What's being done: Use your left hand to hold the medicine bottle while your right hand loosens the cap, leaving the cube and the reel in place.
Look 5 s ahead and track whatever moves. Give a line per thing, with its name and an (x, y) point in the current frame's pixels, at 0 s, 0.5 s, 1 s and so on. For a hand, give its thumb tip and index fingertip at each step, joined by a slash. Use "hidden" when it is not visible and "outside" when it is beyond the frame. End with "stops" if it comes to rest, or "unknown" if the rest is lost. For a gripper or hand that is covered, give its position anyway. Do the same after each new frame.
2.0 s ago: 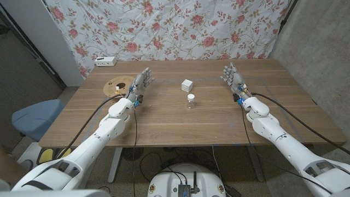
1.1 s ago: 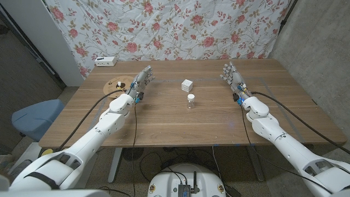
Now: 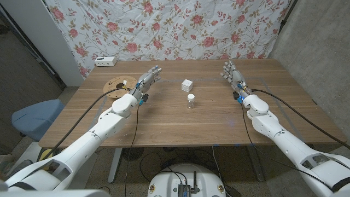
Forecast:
left hand: (161, 69)/(157, 66) (165, 72)/(161, 68) (170, 77)/(164, 69) (175, 81)/(169, 71) (180, 86)/(174, 74) (185, 90)/(179, 76) (188, 93)/(182, 78) (190, 96)/(184, 79) (191, 99)/(185, 80) (191, 103)/(186, 83) (192, 105)/(187, 86)
right hand: (230, 61)/(225, 62) (232, 61)/(226, 62) (233, 61)/(228, 62) (234, 61)/(229, 62) (235, 61)/(230, 63) (237, 62)/(232, 63) (238, 62)/(233, 63) stops

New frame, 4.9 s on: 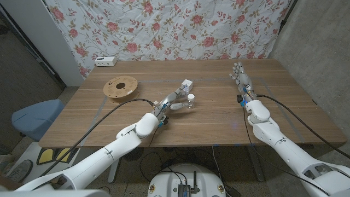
clear medicine bottle with white cap: (191, 101) (191, 101) (191, 101) (191, 101) (191, 101) (191, 101) (190, 101) (191, 99) (193, 97) (195, 95) (197, 93)
left hand: (192, 105)/(186, 85) (194, 106)/(188, 87) (194, 107)/(188, 89) (194, 106)/(188, 89) (194, 106)/(189, 90) (193, 106)/(189, 90) (192, 106)/(188, 90) (193, 103)/(189, 88) (195, 102)/(191, 85) (197, 100)/(193, 83) (200, 99)/(195, 82)
right hand: (240, 62)/(235, 63) (240, 62)/(236, 64) (241, 63)/(236, 64) (242, 63)/(237, 64) (242, 63)/(238, 64) (242, 63)/(238, 65) (242, 63)/(238, 65) (241, 63)/(237, 64) (238, 62)/(235, 64) (235, 62)/(232, 63) (232, 61)/(230, 62)

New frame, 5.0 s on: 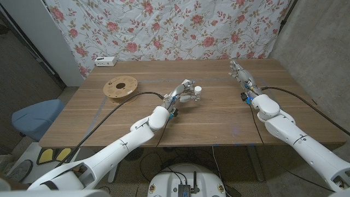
clear medicine bottle with white cap: (197, 93) (199, 92) (201, 91) (203, 90) (204, 89) (205, 88) (206, 88) (207, 88) stops
left hand: (200, 99)/(195, 82) (202, 97)/(197, 81) (204, 96)/(200, 80) (205, 95)/(202, 79) (207, 93)/(203, 78) (208, 92)/(204, 77) (208, 92)/(205, 77) (209, 92)/(206, 77) stops
right hand: (232, 61)/(230, 62) (230, 61)/(230, 63) (226, 63)/(228, 64) (223, 66)/(225, 63) (220, 69)/(223, 64) (216, 73)/(221, 66) (214, 76)/(219, 67) (213, 77)/(216, 68) (213, 79)/(214, 69) (212, 80)/(212, 71) (212, 82)/(210, 74)

